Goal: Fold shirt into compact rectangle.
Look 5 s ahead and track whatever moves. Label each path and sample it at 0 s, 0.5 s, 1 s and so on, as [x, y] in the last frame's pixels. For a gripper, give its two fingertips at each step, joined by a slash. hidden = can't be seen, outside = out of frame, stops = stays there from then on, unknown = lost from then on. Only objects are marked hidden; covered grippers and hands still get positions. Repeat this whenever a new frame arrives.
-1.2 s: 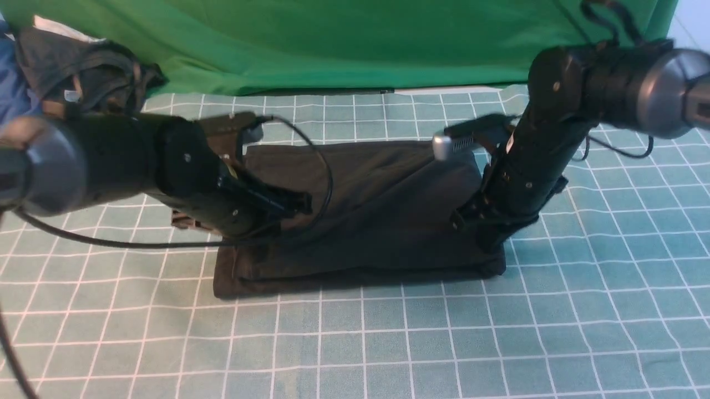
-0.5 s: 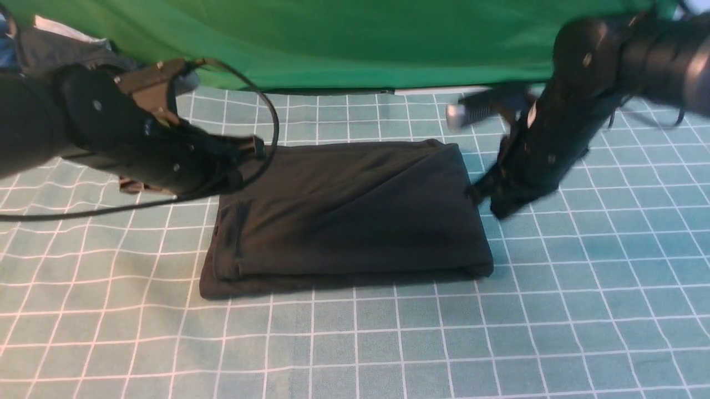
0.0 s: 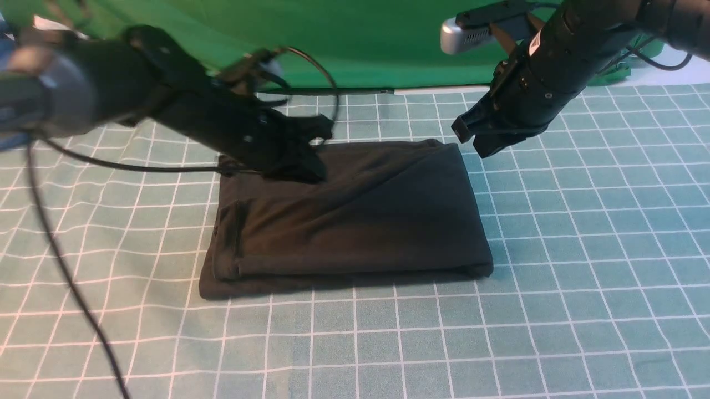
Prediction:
robot's left gripper: [323, 175]/[324, 175] [339, 200]/[340, 200] [284, 129]/[285, 129] [240, 236]/[241, 236] [216, 198]/[217, 198] [170, 184]/[171, 184] outside outside outside outside outside
robot's right gripper: [481, 149]/[483, 148] [482, 151]/[483, 150] [483, 154]/[485, 153] [483, 154]/[486, 153] [489, 166]/[492, 164] [578, 48]/[580, 47] outside outside outside outside outside

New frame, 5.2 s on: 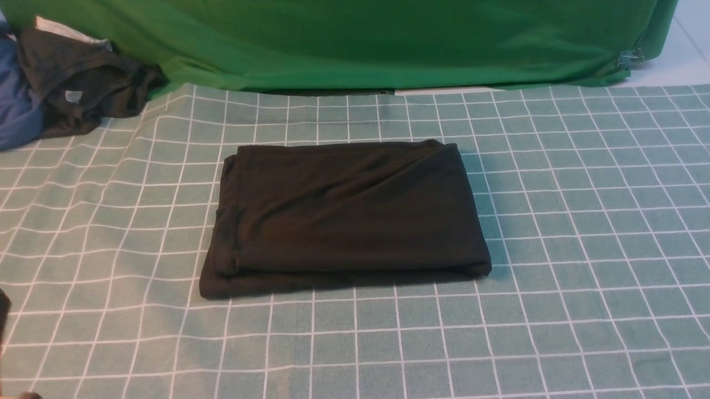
robot's left gripper: outside [48, 337]/[49, 337] stops

